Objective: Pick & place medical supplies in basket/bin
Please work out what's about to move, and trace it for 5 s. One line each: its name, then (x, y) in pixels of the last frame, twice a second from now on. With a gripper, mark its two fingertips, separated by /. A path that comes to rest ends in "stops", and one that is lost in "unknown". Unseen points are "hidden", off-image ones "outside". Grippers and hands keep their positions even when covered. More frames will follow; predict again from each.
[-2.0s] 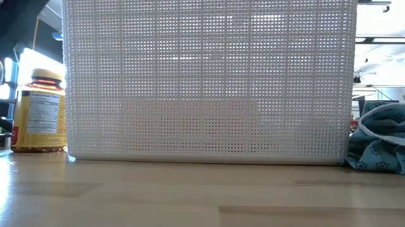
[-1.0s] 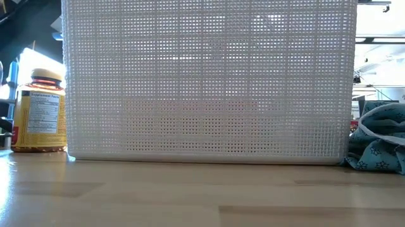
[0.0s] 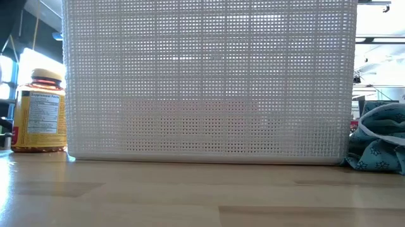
yellow supplement bottle: (40, 112) (40, 112) (40, 112) (40, 112) (40, 112) (40, 112) (40, 112) (40, 112) (40, 112) (40, 112) (44, 97)
black robot gripper: outside outside outside outside (52, 20)/(73, 16) (43, 49)/(76, 48) (47, 66)/(76, 64) (48, 70)/(72, 69) (46, 75)/(65, 73) (41, 79)/(56, 77) (45, 66)/(59, 63)

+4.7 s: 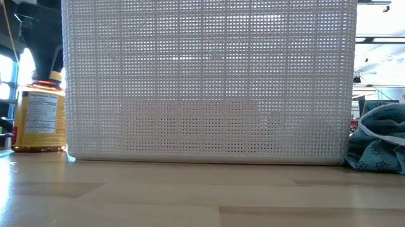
yellow supplement bottle: (40, 112) (47, 87) (53, 63) (65, 26) hidden hidden hidden (142, 32) (135, 62) (116, 85) (110, 103)
black robot gripper: (42, 80)/(56, 78) (48, 56)/(61, 54) (53, 32)/(66, 30) outside outside outside outside outside (129, 31)/(147, 27) (122, 37)/(149, 33) (119, 24)/(147, 20)

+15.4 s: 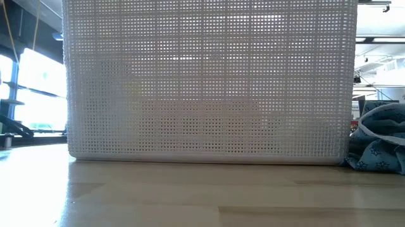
small dark bottle: hidden hidden hidden (168, 66) (162, 101) (162, 107) (165, 112) stops
black robot gripper: outside outside outside (155, 49)/(172, 43) (158, 79)/(175, 74) (159, 79)/(180, 73) (166, 66)/(206, 38) (184, 33)/(212, 16) outside outside outside

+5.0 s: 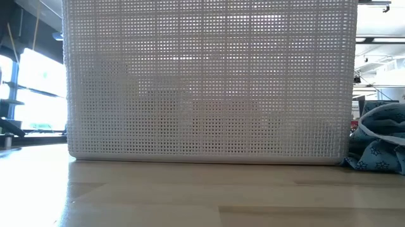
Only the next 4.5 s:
black robot gripper: outside outside outside outside outside (204, 25)/(214, 24) (186, 16)/(193, 15) (165, 36)/(172, 35) (151, 78)/(159, 79) (156, 84)/(166, 86)

